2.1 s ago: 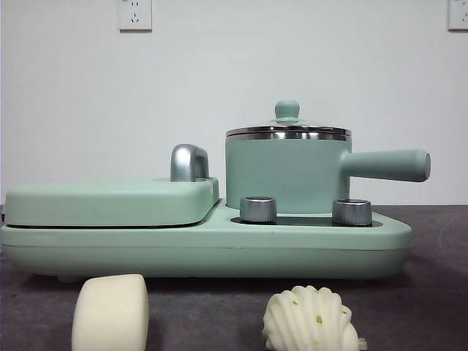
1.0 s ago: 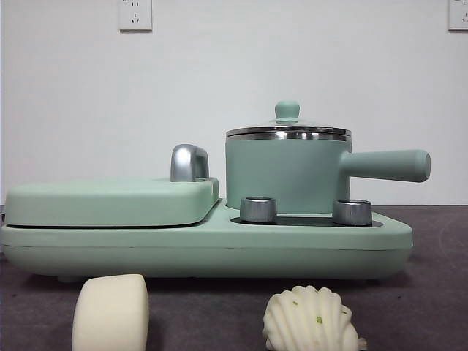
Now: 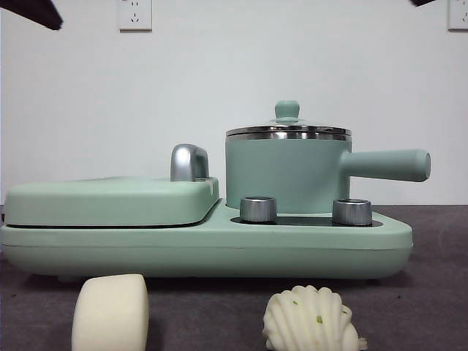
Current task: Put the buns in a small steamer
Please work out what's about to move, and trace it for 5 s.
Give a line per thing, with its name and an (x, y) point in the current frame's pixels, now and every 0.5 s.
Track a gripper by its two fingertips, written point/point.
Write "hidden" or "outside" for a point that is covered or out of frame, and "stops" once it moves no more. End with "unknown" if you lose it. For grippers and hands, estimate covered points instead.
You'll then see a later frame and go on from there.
glass lid with green knob: (288, 123) (288, 123) (288, 123) (288, 123) (288, 123) (288, 123) (288, 123) (287, 117) (260, 85) (179, 31) (91, 9)
left gripper: (57, 29)/(61, 23) (81, 29)/(97, 17) (125, 18)/(143, 2) (226, 58)/(253, 43) (267, 90)/(295, 80) (276, 109)/(306, 103) (279, 118)/(307, 115) (292, 109)/(305, 107) (264, 71)/(278, 69) (186, 9)/(199, 6) outside
right gripper: (409, 0)/(415, 5) (389, 3)/(403, 14) (392, 8)/(415, 21) (389, 4)/(415, 21) (389, 4)/(415, 21) (389, 4)/(415, 21) (389, 4)/(415, 21) (389, 4)/(415, 21) (382, 6)/(410, 26) (353, 14)/(389, 46) (230, 49)/(285, 93)

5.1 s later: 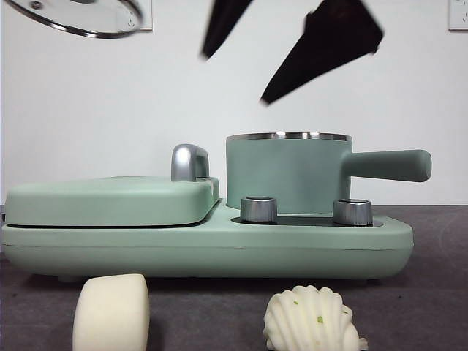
glass lid with green knob: (73, 4) (48, 0) (45, 0) (45, 0) (45, 0) (45, 0) (45, 0) (45, 0) (46, 1) (47, 4) (49, 8)
smooth white bun: (110, 317) (110, 317) (110, 317) (100, 317) (142, 165) (237, 59) (291, 87) (275, 109) hidden hidden hidden
right gripper: (205, 56)/(264, 102) (112, 165)/(222, 202) (52, 286)/(186, 301) (70, 320)/(136, 326) (115, 154)/(177, 169) (215, 47)/(269, 55) (276, 82)/(315, 83) (264, 105)/(293, 108) (258, 141)/(280, 143) (260, 113)/(294, 120) (262, 72)/(310, 85)

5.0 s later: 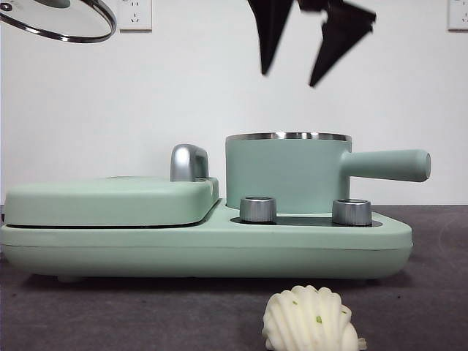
glass lid with green knob: (49, 8) (49, 9) (47, 12) (47, 12) (47, 12) (47, 12) (46, 13) (45, 16) stops
ridged scallion bun: (311, 322) (311, 322) (311, 322) (311, 322) (311, 322) (312, 322) (319, 221) (329, 13) (286, 78) (300, 124) hidden
right gripper: (264, 74)/(312, 86) (237, 51)/(288, 77) (322, 115)/(346, 129) (333, 210)/(345, 228) (322, 274)/(327, 314) (313, 314)/(320, 350) (318, 215)/(339, 238) (329, 4)/(371, 10) (276, 74)/(310, 83) (290, 126)/(321, 127) (294, 160)/(322, 161)

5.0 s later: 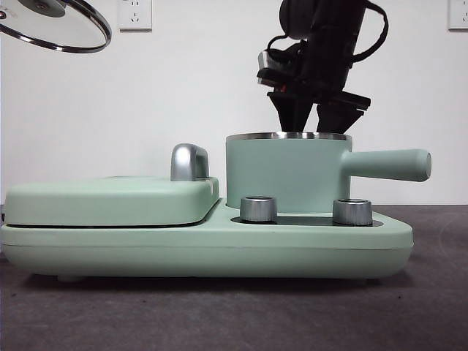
glass lid with green knob: (44, 18) (44, 18) (44, 19) (75, 13) (163, 36) (263, 60) (281, 90) (286, 107) (288, 116) (288, 119) (289, 121)
left gripper: outside outside outside outside (173, 13)/(187, 8) (267, 41)/(281, 37) (286, 74)/(299, 71) (290, 95)/(304, 92) (291, 108)/(305, 105) (292, 113)/(306, 110) (293, 115)/(307, 113)
right gripper: (295, 161)/(322, 162) (284, 140)/(317, 143) (315, 49)/(355, 64) (413, 23)/(455, 45) outside outside outside outside outside outside outside

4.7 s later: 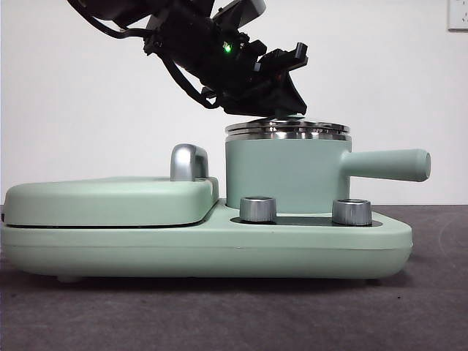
left gripper: (292, 113)/(306, 111) (294, 117)/(308, 115) (265, 86)/(295, 77) (148, 54)/(180, 29) (75, 62)/(102, 42) (75, 45)/(80, 39) (75, 45)/(80, 39) outside outside outside outside
right gripper: outside outside outside (398, 3)/(436, 23) (368, 21)/(399, 37) (375, 28)/(383, 35) (371, 22)/(379, 29) (371, 21)/(378, 29) (371, 21)/(378, 29) (371, 21)/(378, 29) (384, 23)/(391, 31)

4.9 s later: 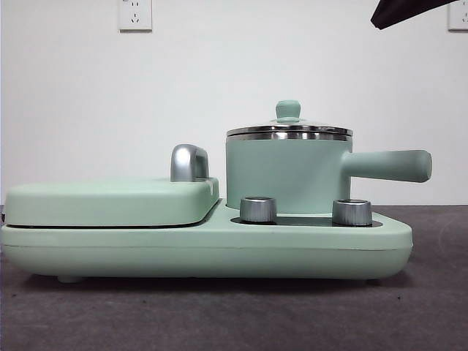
right gripper: (372, 21)/(380, 29) (464, 38)/(467, 45) outside outside outside outside outside outside outside outside outside

